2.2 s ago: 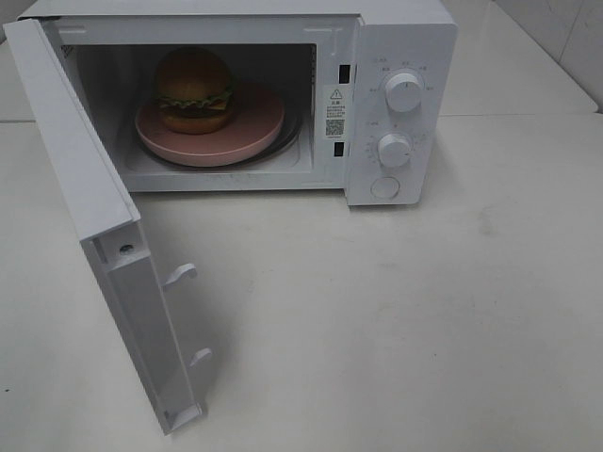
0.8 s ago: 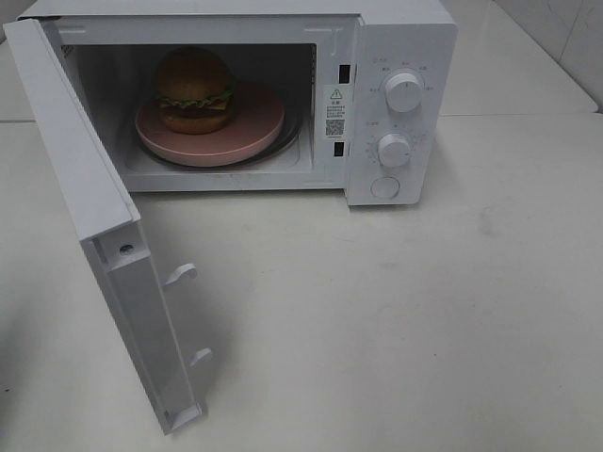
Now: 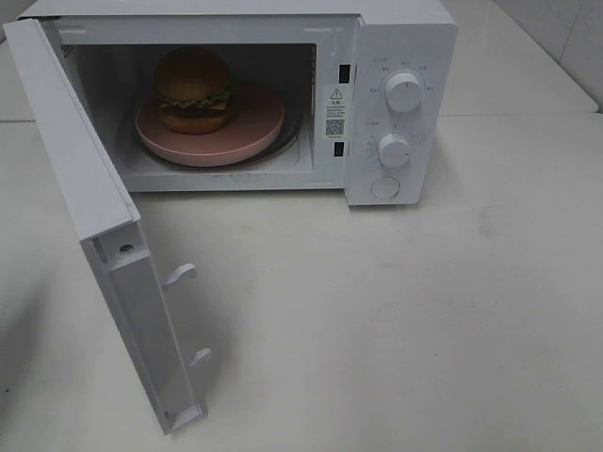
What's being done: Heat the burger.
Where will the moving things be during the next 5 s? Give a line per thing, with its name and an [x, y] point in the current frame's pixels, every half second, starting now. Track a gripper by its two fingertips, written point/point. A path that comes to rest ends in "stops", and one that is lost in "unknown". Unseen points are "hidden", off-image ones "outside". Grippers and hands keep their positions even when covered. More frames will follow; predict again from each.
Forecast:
white microwave door: [102, 218] [102, 218] [129, 200] [164, 177] [185, 149] [194, 126] [195, 117] stops
left gripper: outside [21, 177]/[25, 183] [71, 177]/[76, 183] [133, 178]/[139, 183] [177, 137]/[184, 141] [217, 100]/[224, 103] [248, 93]/[256, 95] [265, 88]/[272, 91] [273, 128]/[281, 131] [269, 192]/[275, 196] [195, 191]/[201, 196]

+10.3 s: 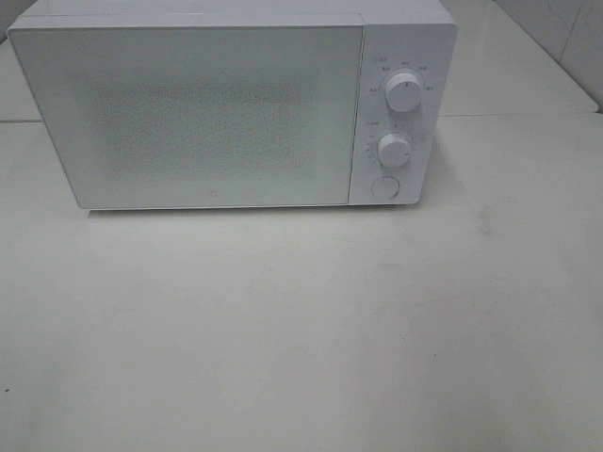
right gripper: outside [598, 124]/[601, 112] [545, 73]/[549, 61] [510, 57]/[519, 40] [468, 118]/[487, 85] [431, 132]/[467, 113] [394, 147]/[446, 140] [374, 150]/[436, 149] [365, 147]/[432, 147] [362, 150]/[429, 150] [367, 149]/[421, 149]

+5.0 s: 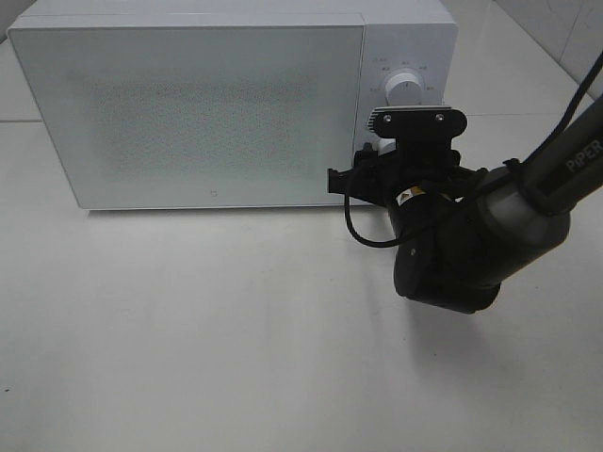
right gripper: [367, 149]/[421, 149] [377, 149]/[411, 149] [380, 145]/[408, 153] [382, 141]/[406, 158] [386, 137]/[403, 162] [393, 134]/[395, 165] [398, 133]/[390, 166] [398, 133]/[390, 166] [413, 129]/[399, 177] [407, 142]/[403, 196] [408, 148]/[393, 172]

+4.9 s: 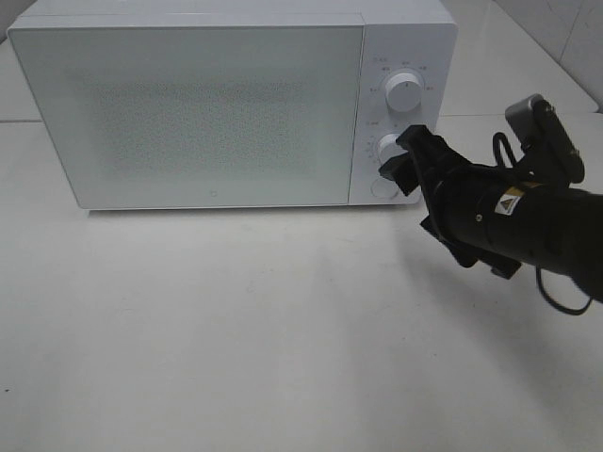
right gripper: [402, 138]/[385, 171] [429, 186]/[422, 175] [445, 214]/[445, 178] outside outside outside outside outside outside [584, 104]/[590, 90] [553, 116]/[559, 103]

